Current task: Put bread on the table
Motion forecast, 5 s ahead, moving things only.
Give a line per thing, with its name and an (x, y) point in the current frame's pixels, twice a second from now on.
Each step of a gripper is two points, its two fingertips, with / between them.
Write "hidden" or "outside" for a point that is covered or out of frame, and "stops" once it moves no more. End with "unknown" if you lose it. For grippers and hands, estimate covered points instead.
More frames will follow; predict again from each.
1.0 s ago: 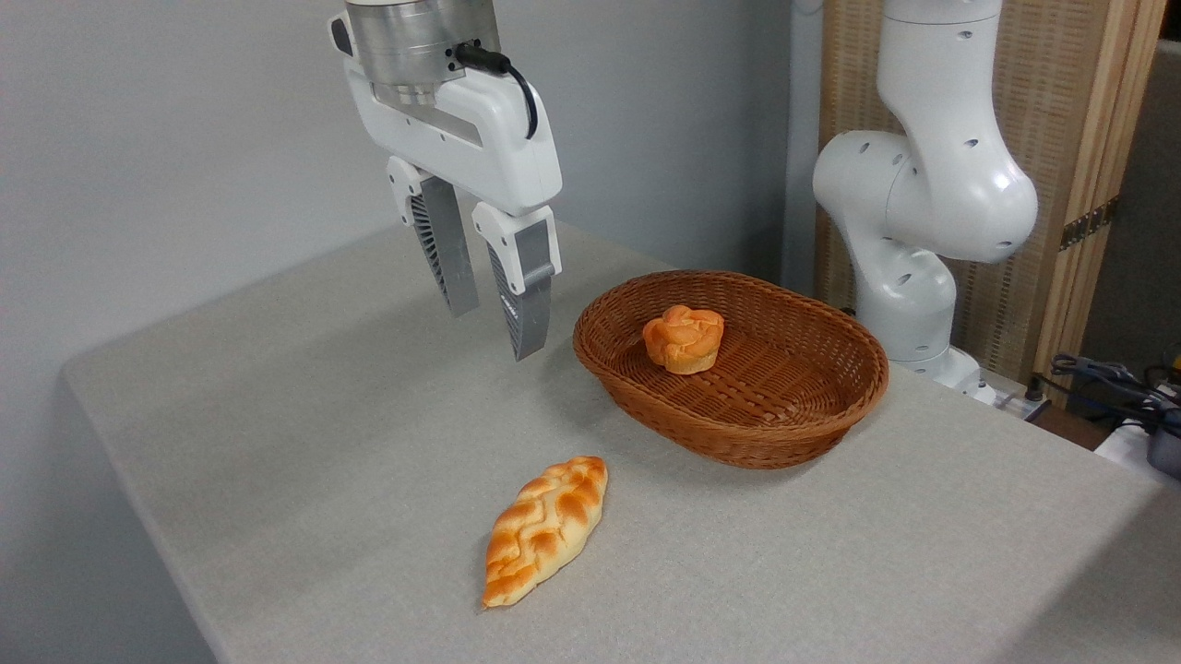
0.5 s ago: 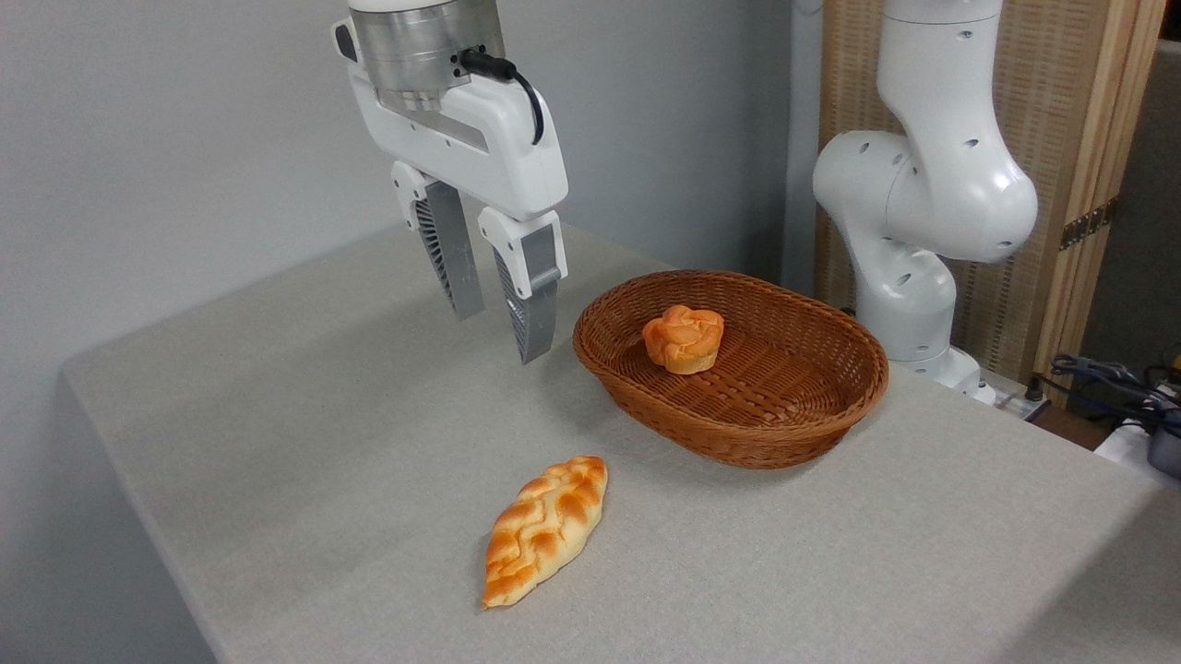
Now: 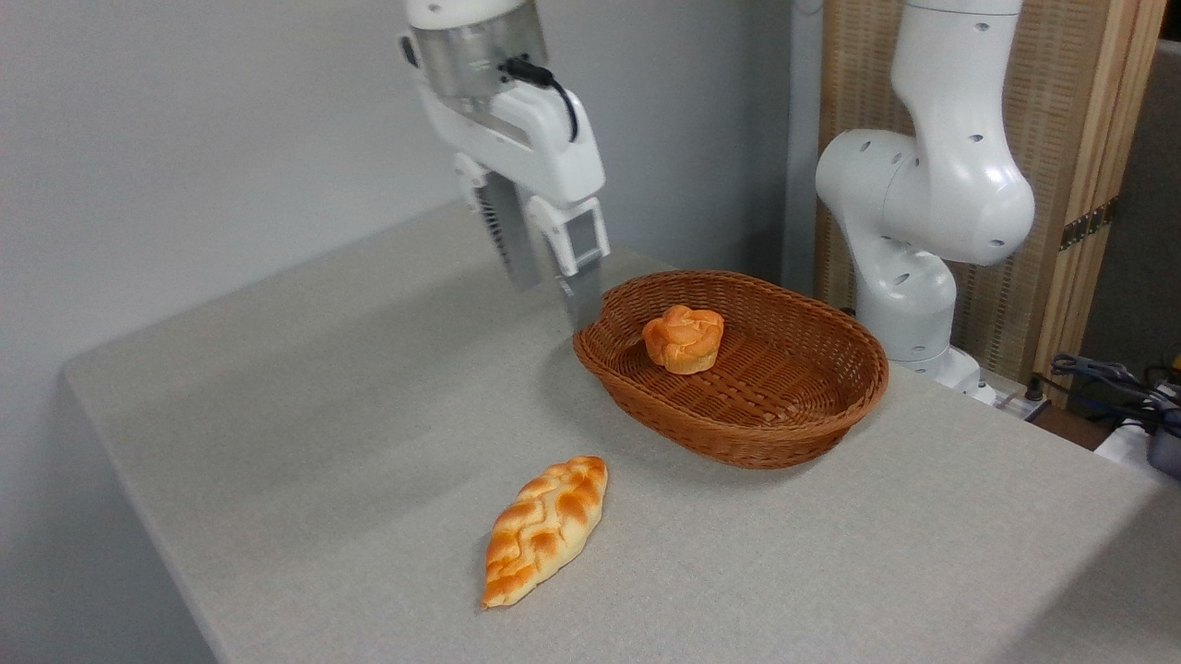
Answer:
round orange bread bun: (683, 339) (683, 339) (683, 339) (683, 339) (684, 339) (684, 333) (647, 309) (559, 350) (503, 439) (487, 469) (487, 470)
robot gripper: (585, 330)/(526, 288) (653, 314)/(613, 273) (695, 328)/(657, 298) (706, 338)/(676, 315) (696, 346)/(677, 326) (687, 346)/(676, 329) (647, 318)/(634, 303) (559, 357)/(548, 341) (499, 446)/(499, 426) (482, 474)/(487, 454) (464, 453)/(450, 416)

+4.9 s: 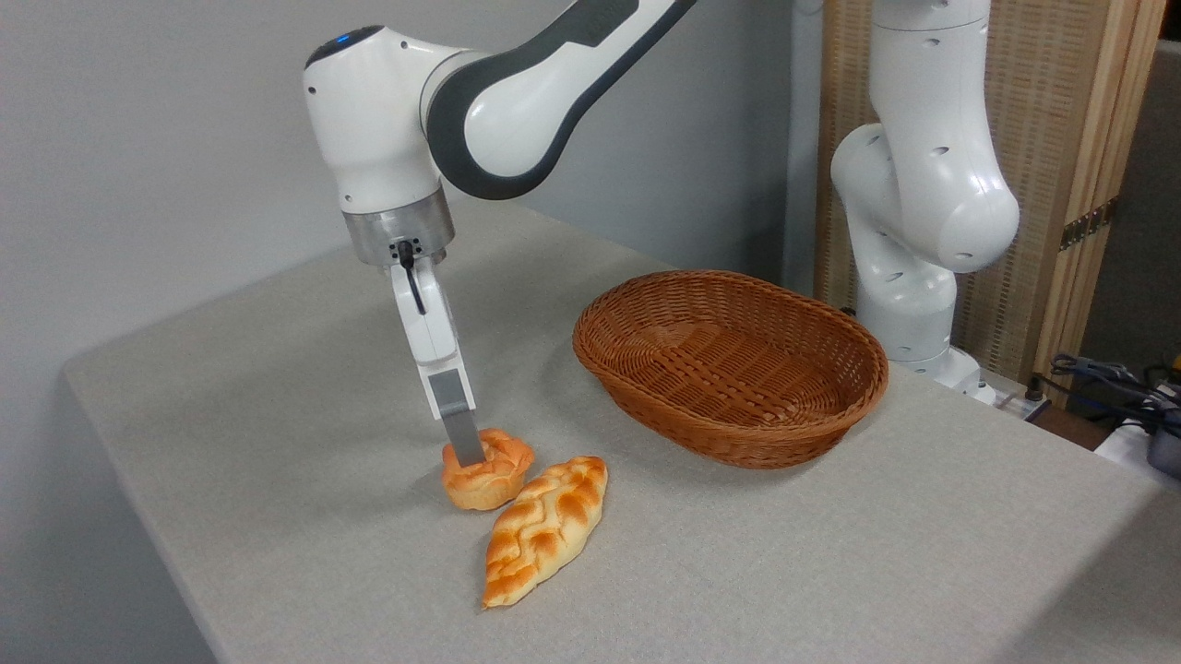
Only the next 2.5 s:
robot gripper: (472, 463)/(467, 426) (428, 413)/(384, 376) (495, 380)/(426, 338) (498, 363)/(432, 320) (490, 359)/(426, 315) (485, 356)/(426, 314)

